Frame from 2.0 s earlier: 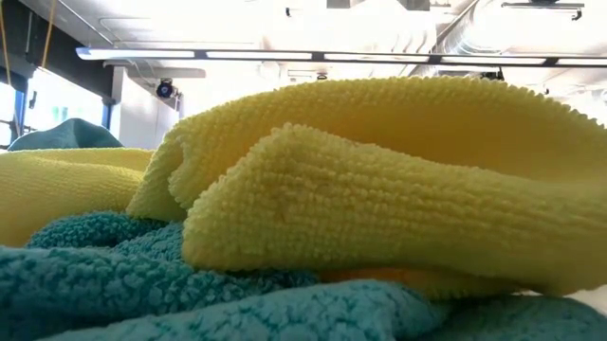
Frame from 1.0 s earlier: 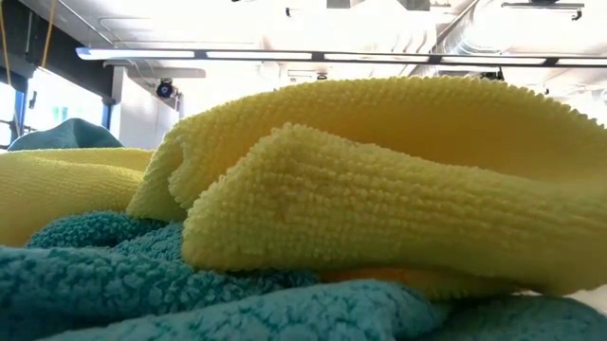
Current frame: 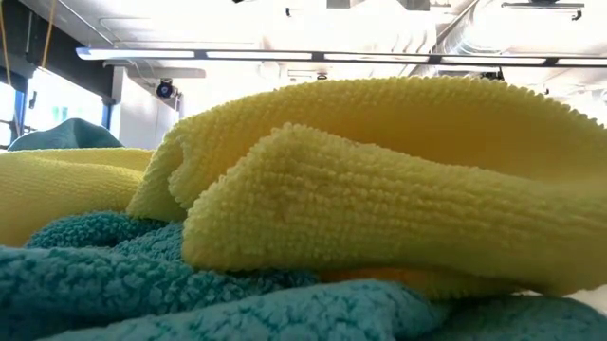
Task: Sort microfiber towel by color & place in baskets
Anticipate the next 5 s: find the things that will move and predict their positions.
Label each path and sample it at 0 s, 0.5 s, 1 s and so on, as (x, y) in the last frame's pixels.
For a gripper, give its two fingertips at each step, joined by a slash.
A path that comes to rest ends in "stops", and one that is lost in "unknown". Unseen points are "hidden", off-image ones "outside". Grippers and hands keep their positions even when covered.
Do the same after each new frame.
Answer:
robot's left gripper: outside outside outside outside (251, 42)/(252, 32) (192, 71)/(190, 63) (183, 59)/(181, 48) (188, 56)/(187, 44) (212, 30)/(212, 15) (241, 45)/(246, 28) outside
robot's right gripper: outside outside outside outside outside outside (549, 141)/(571, 138) (571, 226)/(596, 223) (508, 156)/(510, 156) (415, 10)/(415, 10) (351, 24)/(351, 24)

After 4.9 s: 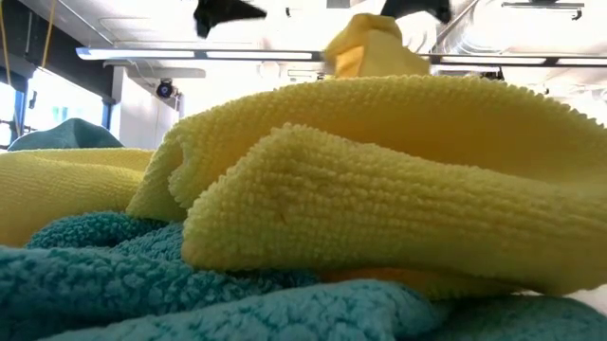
yellow microfiber towel: (376, 81) (284, 54) (247, 55) (223, 62) (196, 78) (156, 128) (147, 166) hidden hidden (145, 155) (141, 161)
robot's left gripper: (267, 12)/outside (271, 1)/outside (284, 20)/outside (276, 21)/(276, 20) (191, 32)/(191, 32) (159, 103)/(159, 103) (160, 167)/(163, 166) (155, 197)/(169, 197) (160, 168)/(175, 166) (142, 147)/(156, 145) (134, 145)/(149, 143)
robot's right gripper: (376, 25)/(376, 25) outside outside outside (309, 30)/(316, 43) (313, 38)/(322, 50) (314, 40)/(323, 52) (319, 48)/(329, 59) (322, 52)/(333, 62) (337, 119)/(349, 124) (321, 125)/(331, 131)

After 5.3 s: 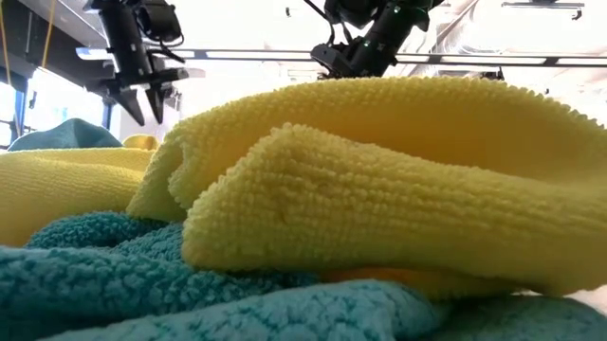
teal microfiber towel: hidden hidden hidden hidden hidden hidden hidden (402, 59) (536, 23) hidden hidden
robot's left gripper: (145, 122)/(159, 121) (146, 171)/(161, 171) (144, 180)/(159, 181) (155, 120)/(170, 115) (167, 91)/(180, 83) (186, 83)/(196, 71) (162, 94)/(167, 82) (159, 96)/(163, 85) (166, 91)/(171, 79) stops
robot's right gripper: (321, 125)/(331, 131) (321, 126)/(331, 131) (321, 126)/(331, 131) (317, 152)/(329, 158) (313, 197)/(336, 197) (324, 236)/(339, 235) (329, 176)/(330, 177) (396, 47)/(396, 47) outside outside outside

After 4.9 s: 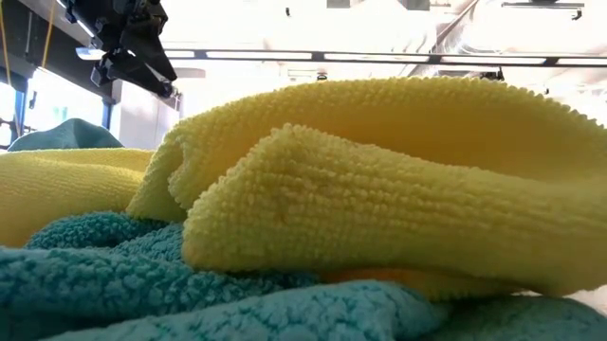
robot's left gripper: (166, 93)/(174, 81) (166, 93)/(173, 81) (166, 93)/(173, 81) (166, 93)/(173, 81) (167, 92)/(172, 82) (165, 94)/(172, 81) (164, 117)/(180, 104) (159, 100)/(180, 89) (55, 73)/(88, 68) outside outside
robot's right gripper: outside outside outside outside outside/(595, 27) (418, 82)/(440, 97) (428, 117)/(440, 121) (463, 150)/(466, 154) (464, 132)/(467, 140) stops

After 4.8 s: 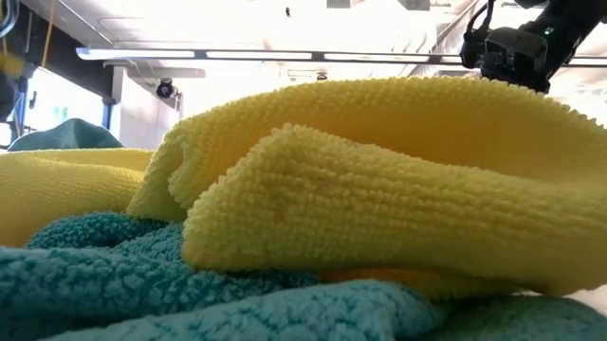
yellow microfiber towel: (64, 194) (64, 194) (136, 106) (184, 103) (173, 135) (159, 154) hidden hidden (156, 169) (155, 164) (155, 164)
robot's left gripper: outside outside (156, 60)/(156, 60) (198, 76)/(198, 76) (165, 106)/(165, 106) (156, 160)/(156, 160) (160, 189)/(165, 189) (163, 200)/(178, 199) (166, 155)/(181, 153) (168, 123)/(183, 118) (168, 112)/(185, 104)
robot's right gripper: (464, 133)/(467, 140) (464, 133)/(467, 140) (449, 126)/(454, 132) (442, 120)/(449, 129) (439, 141)/(450, 148) (437, 139)/(449, 146) (435, 141)/(447, 148) (435, 141)/(447, 148) (436, 141)/(447, 148) (439, 145)/(451, 153) (484, 210)/(494, 214)

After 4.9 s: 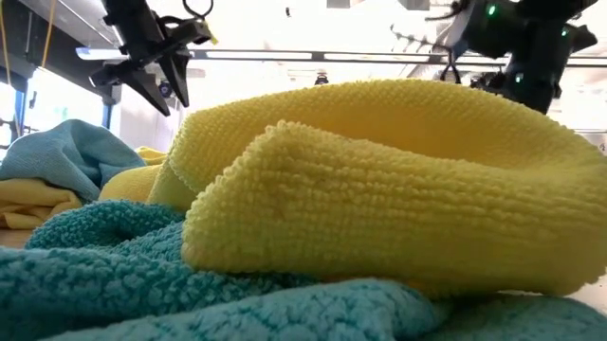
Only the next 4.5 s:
robot's left gripper: (169, 114)/(185, 107) (164, 112)/(180, 104) (167, 138)/(176, 130) (124, 172)/(127, 163) (144, 157)/(149, 142) (156, 147)/(165, 129) (158, 147)/(169, 129) stops
robot's right gripper: (474, 193)/(484, 199) (495, 247)/(502, 245) (483, 184)/(483, 184) outside outside outside outside outside outside outside

